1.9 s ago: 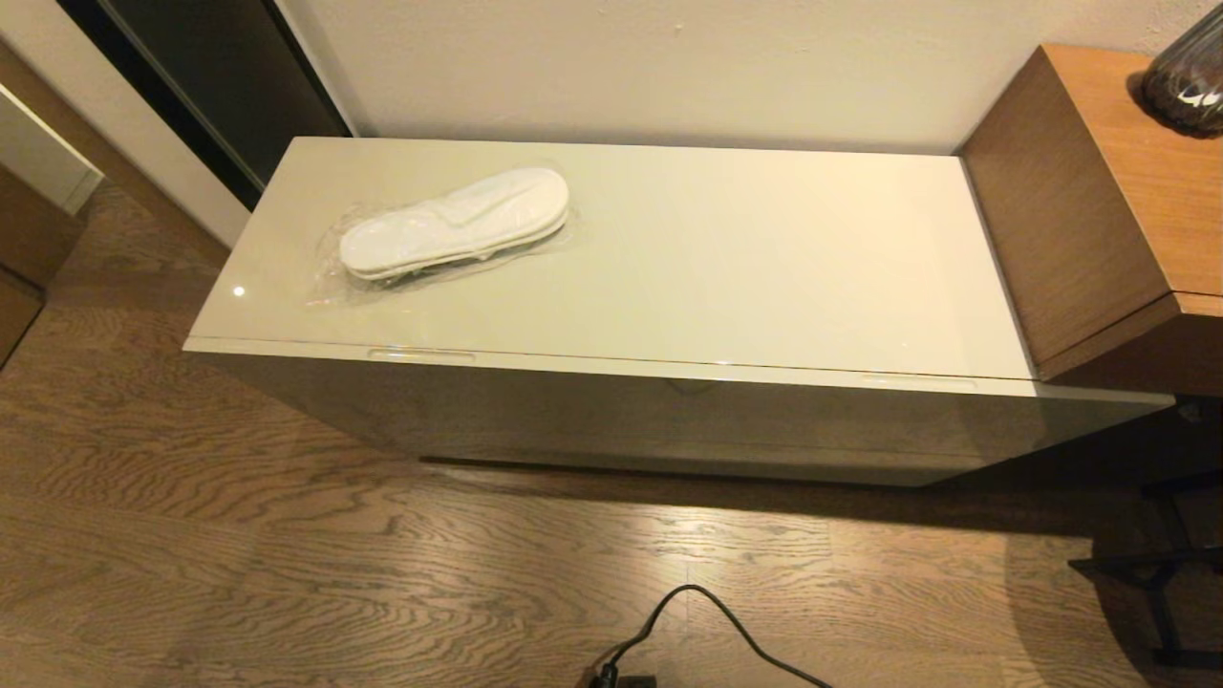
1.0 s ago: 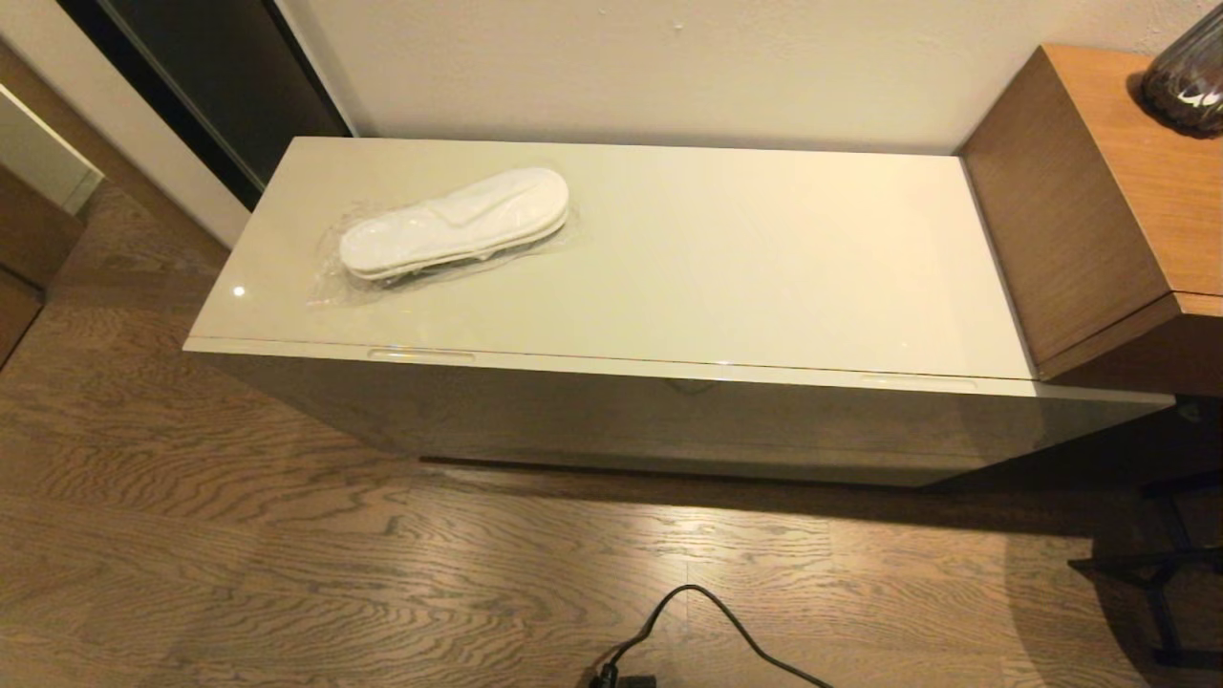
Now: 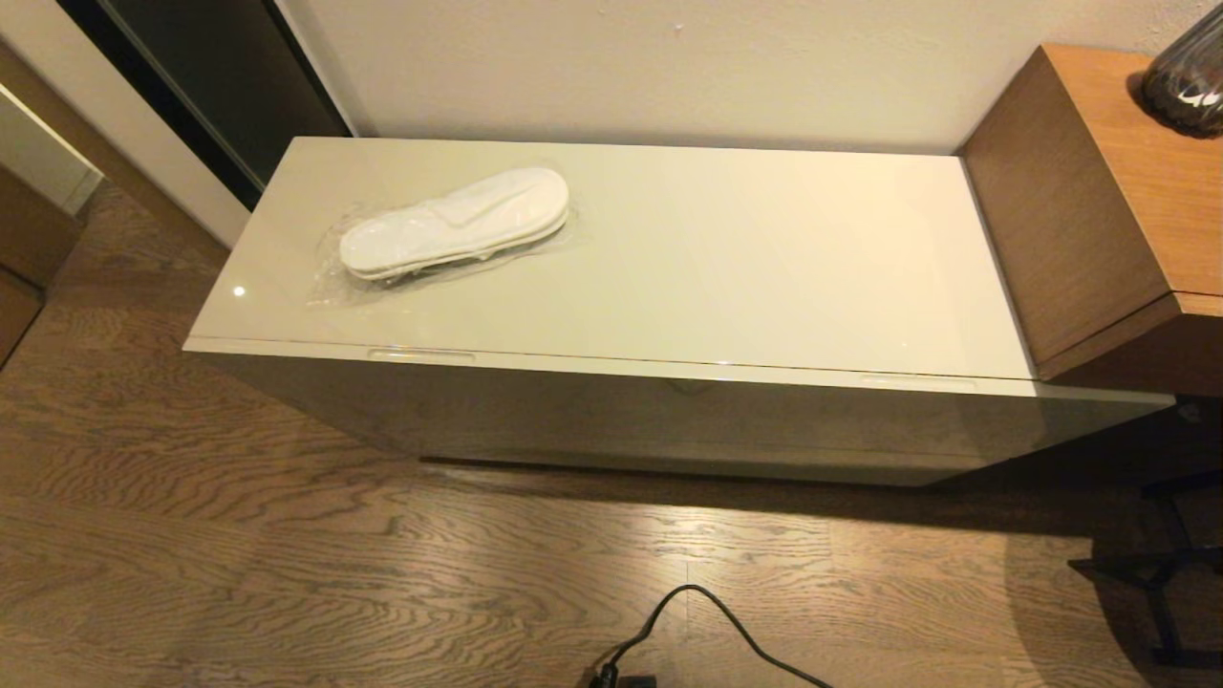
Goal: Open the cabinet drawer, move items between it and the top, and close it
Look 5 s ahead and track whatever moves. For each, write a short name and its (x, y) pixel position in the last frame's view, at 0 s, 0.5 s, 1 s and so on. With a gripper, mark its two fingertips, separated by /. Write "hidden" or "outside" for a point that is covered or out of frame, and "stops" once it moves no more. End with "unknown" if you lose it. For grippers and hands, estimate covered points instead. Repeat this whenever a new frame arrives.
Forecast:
robot's right gripper: outside outside outside outside (1055, 376)/(1058, 377) (995, 385)/(998, 386) (936, 386)/(939, 387) (911, 379)/(913, 380) (910, 383)/(912, 384) (914, 373)/(917, 373) (908, 383)/(911, 383)

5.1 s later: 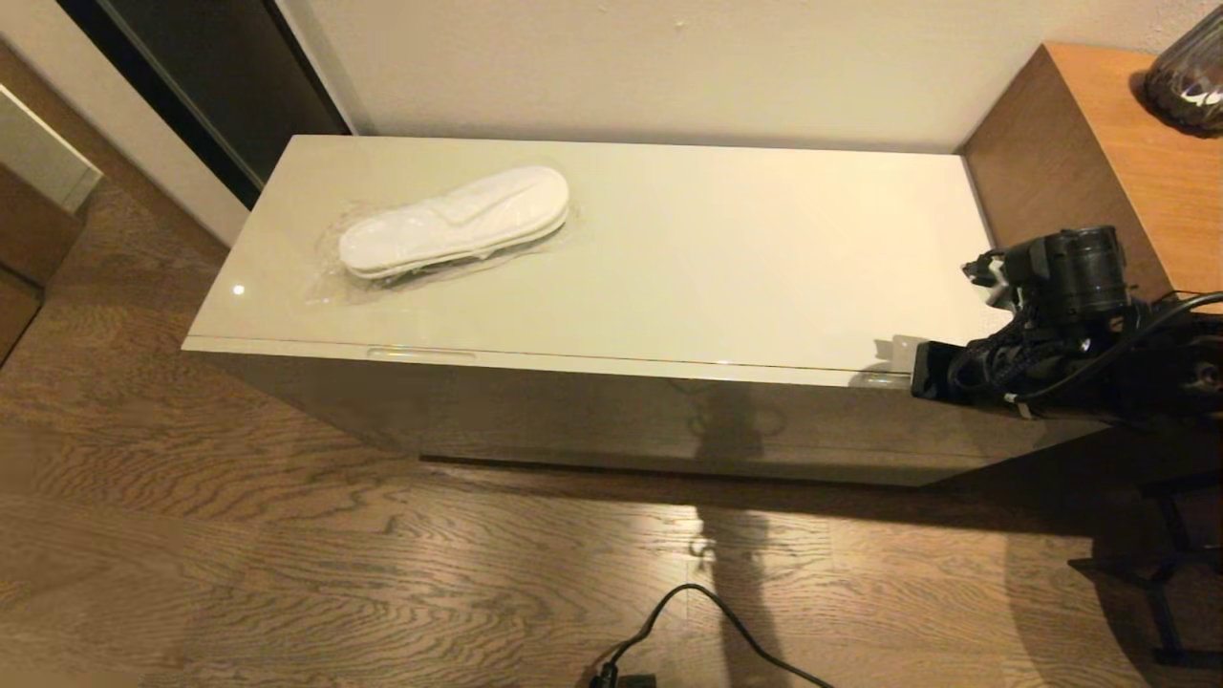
white cabinet drawer: (678, 396) (678, 397) (674, 420) (668, 453) (663, 482) (661, 497) stops
robot's right gripper: (907, 385)/(909, 385) (895, 413)/(897, 413) (883, 455)/(885, 456) (923, 528)/(926, 529) (1088, 618)/(1092, 620) outside outside outside outside outside outside

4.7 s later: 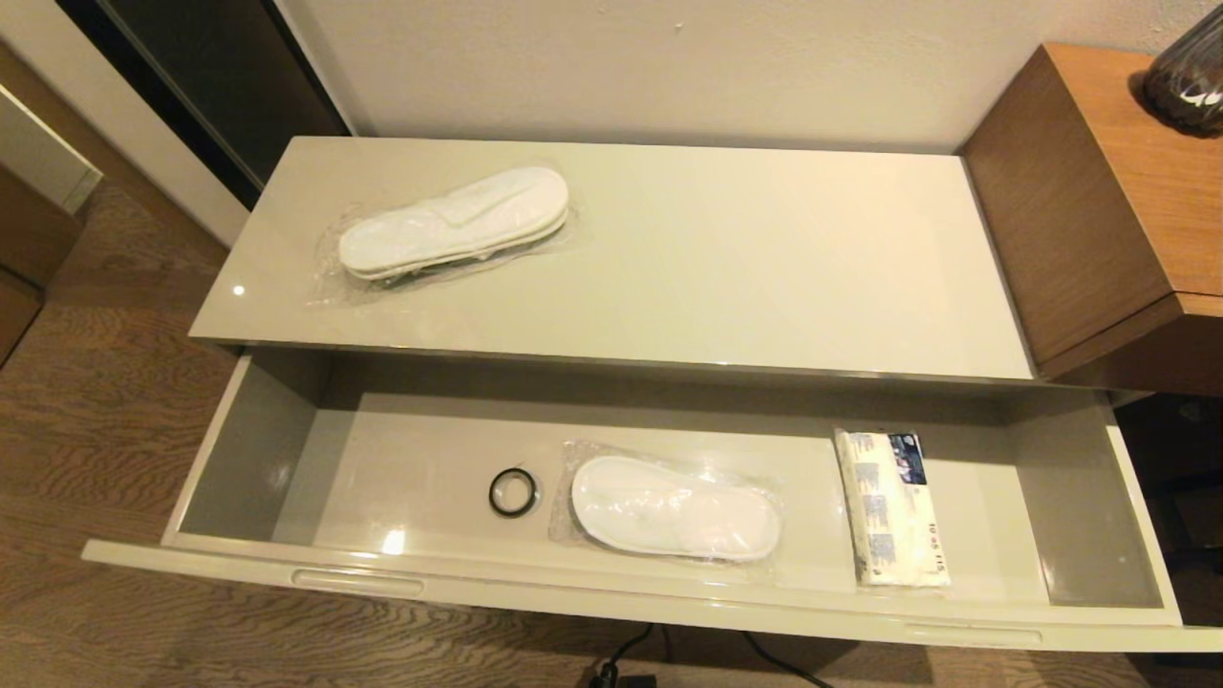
robot's left gripper: outside outside outside outside outside (156, 221)/(161, 223) (326, 233)/(329, 236) (351, 252)/(372, 279) (359, 213)/(405, 269) (373, 218)/(424, 284) (381, 203)/(435, 268)

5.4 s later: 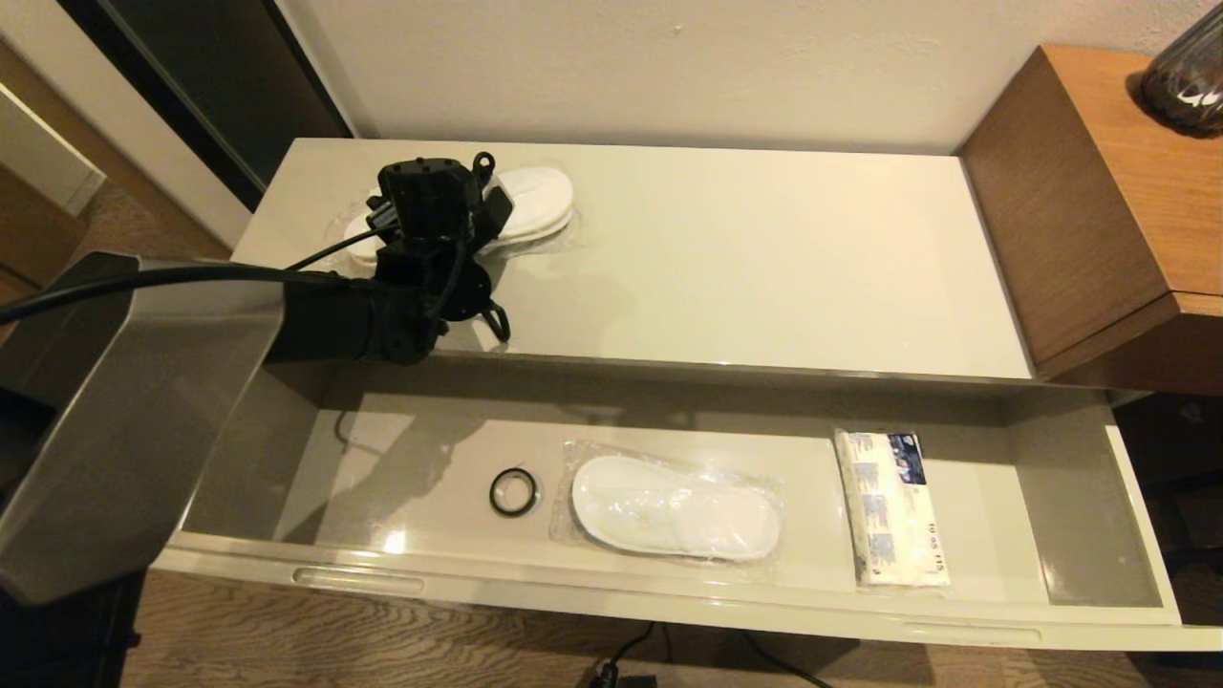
white slippers in plastic wrap: (459, 220) (461, 212) (461, 204) (450, 198) (429, 211) (400, 354) (472, 433) (541, 482) (563, 491) (545, 514) (545, 516)
robot's left gripper: (382, 206)/(435, 268) (402, 222)/(436, 261) (422, 248)/(427, 254) (407, 222)/(414, 228) (378, 246)/(388, 252) (342, 422)/(352, 429) (389, 476)/(393, 487) (466, 494)/(468, 504) (494, 490)/(500, 515) (474, 444)/(513, 502) (349, 446)/(442, 488)

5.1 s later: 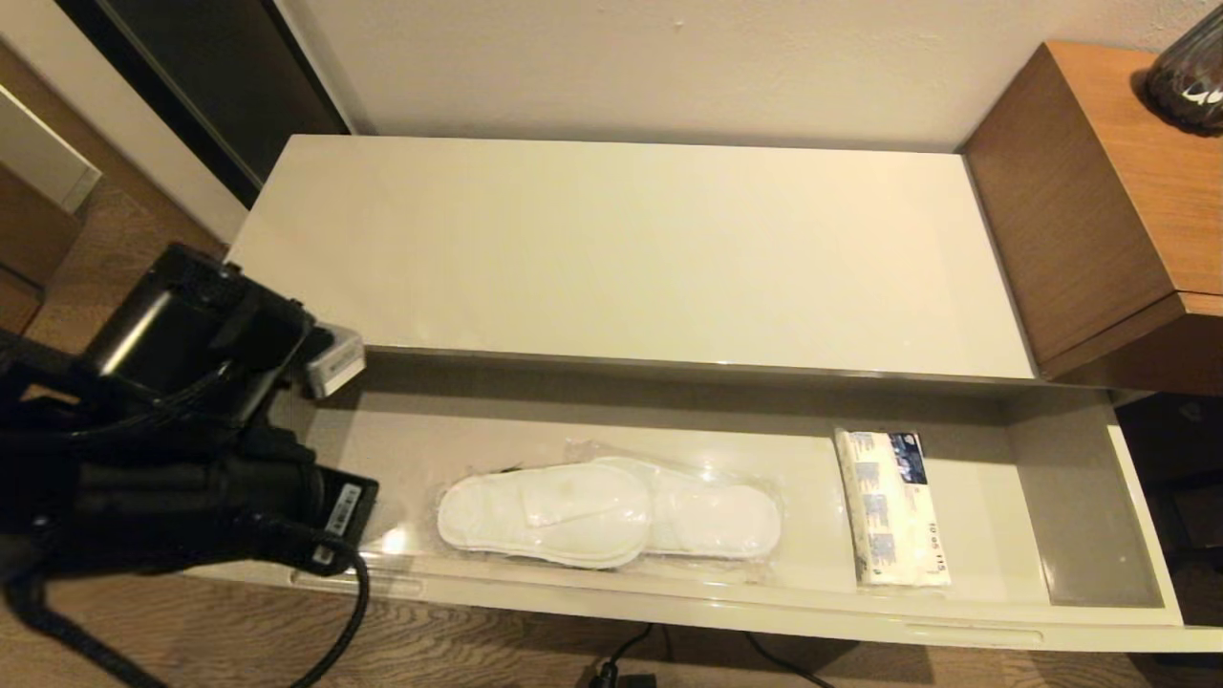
white cabinet drawer: (661, 497) (661, 497) (661, 497) (661, 497) (664, 486) (670, 458) (675, 427) (678, 401) stops
white slippers in plastic wrap: (545, 516) (545, 516) (545, 516) (545, 516) (547, 500) (550, 468) hidden hidden hidden hidden hidden
robot's left gripper: (312, 486)/(394, 512) (302, 662)/(307, 661) outside (388, 646)/(393, 645) (415, 608)/(419, 607) (414, 499)/(418, 498) (410, 331)/(414, 330) (307, 317)/(312, 316) outside outside outside

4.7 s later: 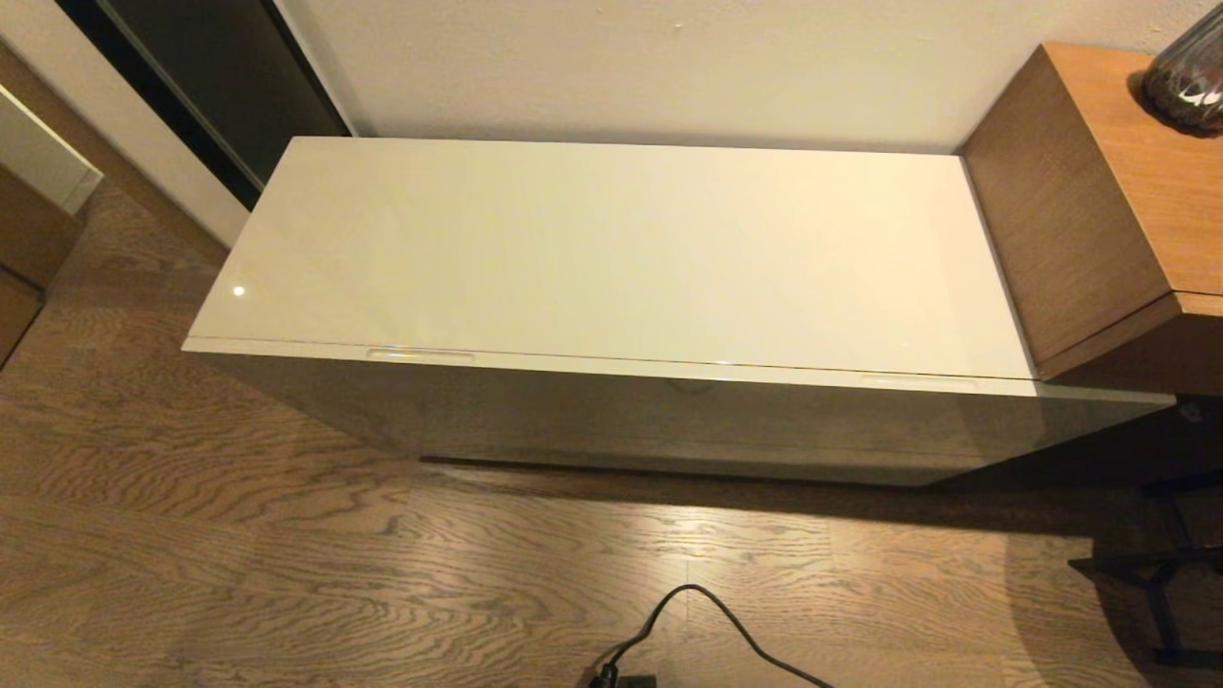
robot's right gripper: outside outside outside outside outside outside outside outside outside (1035, 506)/(1037, 504) outside

